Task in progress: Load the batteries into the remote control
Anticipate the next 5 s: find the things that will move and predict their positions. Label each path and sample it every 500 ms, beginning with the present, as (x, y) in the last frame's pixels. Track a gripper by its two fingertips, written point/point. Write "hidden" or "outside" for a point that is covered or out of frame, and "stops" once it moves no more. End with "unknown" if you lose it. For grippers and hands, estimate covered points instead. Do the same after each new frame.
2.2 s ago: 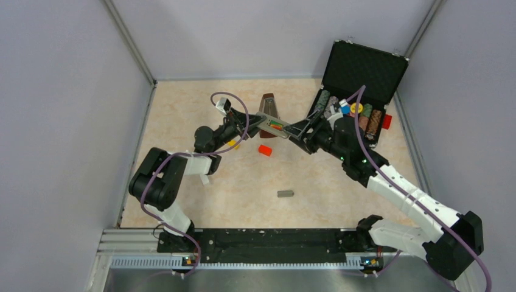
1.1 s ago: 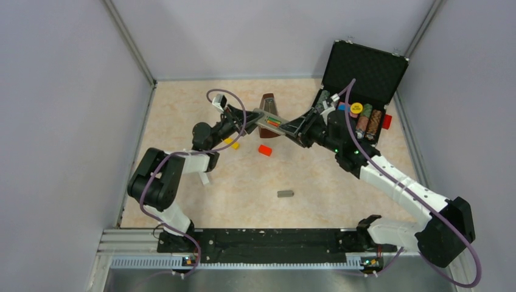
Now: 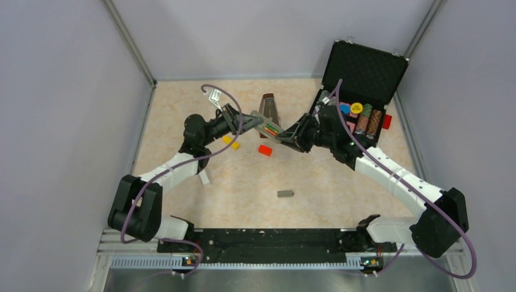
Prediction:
grey remote control: (268, 127) (267, 130) (269, 124) (270, 123) (270, 121) (269, 120) (268, 119) (267, 119) (266, 119) (253, 124) (243, 137)
robot's left gripper: (262, 119)/(263, 119) (263, 121)/(264, 122) (264, 116)/(265, 114) (264, 115)/(264, 113) (264, 115)/(264, 112) (261, 112)/(261, 110) (261, 112)/(261, 110) (261, 113)/(261, 110) (261, 112)/(260, 109) (245, 118)/(246, 116) (234, 130)/(236, 128)
robot's right gripper: (278, 137)/(281, 140) (277, 141)/(280, 144) (280, 135)/(283, 138) (282, 131)/(287, 135) (285, 128)/(291, 133) (280, 126)/(286, 133) (279, 120)/(284, 127) (276, 123)/(278, 127) (274, 122)/(281, 131) (285, 127)/(296, 130) (291, 178)/(300, 177)

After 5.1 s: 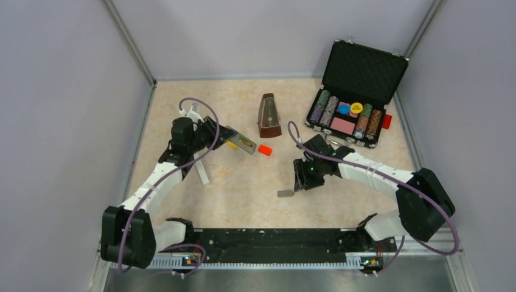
grey remote control: (240, 140) (240, 151) (239, 150) (237, 151) (238, 153) (241, 153) (252, 148) (262, 144) (267, 144) stops
grey battery cover: (285, 194) (285, 194) (285, 194) (284, 194) (284, 187) (285, 174) (279, 156) (274, 144) stops
robot's left gripper: (233, 134)/(236, 131) (233, 144)/(235, 141) (230, 144)/(232, 141) (229, 146)/(231, 143) (229, 147)/(231, 144) (232, 148)/(233, 145) (244, 141)/(245, 140) (256, 135)/(257, 134) (260, 135)/(262, 134) stops
robot's right gripper: (295, 190)/(304, 188) (292, 192)/(300, 191) (288, 192)/(294, 192) (290, 194)/(291, 194) (294, 189)/(294, 189) (293, 176)/(293, 176) (284, 152)/(284, 152) (281, 146)/(281, 146) stops

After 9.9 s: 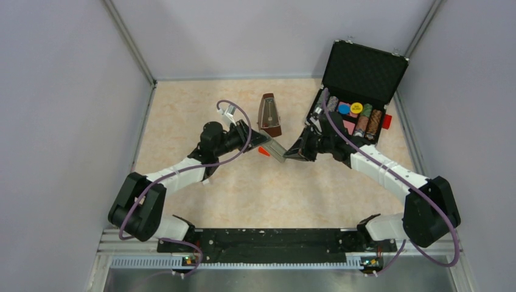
grey remote control: (272, 146) (272, 146) (272, 143) (271, 140) (269, 137) (267, 145) (265, 165) (264, 173) (261, 177) stops
grey battery cover: (277, 148) (277, 148) (277, 146) (277, 143) hidden hidden hidden (321, 149) (321, 149) (319, 157) (314, 161)
robot's left gripper: (268, 139)/(270, 138) (268, 139)/(270, 137) (267, 137)/(269, 135) (265, 132)/(267, 130) (262, 128)/(263, 126) (259, 137)/(261, 135) (260, 158)/(263, 156) (259, 167)/(261, 165) (250, 172)/(257, 167) (235, 174)/(245, 167) (231, 167)/(242, 160)
robot's right gripper: (285, 155)/(285, 155) (284, 155)/(287, 157) (285, 152)/(290, 156) (286, 148)/(291, 152) (288, 148)/(293, 152) (291, 148)/(298, 151) (314, 152)/(324, 155) (319, 141)/(332, 145) (322, 141)/(332, 145) (325, 155)/(328, 156) (320, 163)/(327, 165)

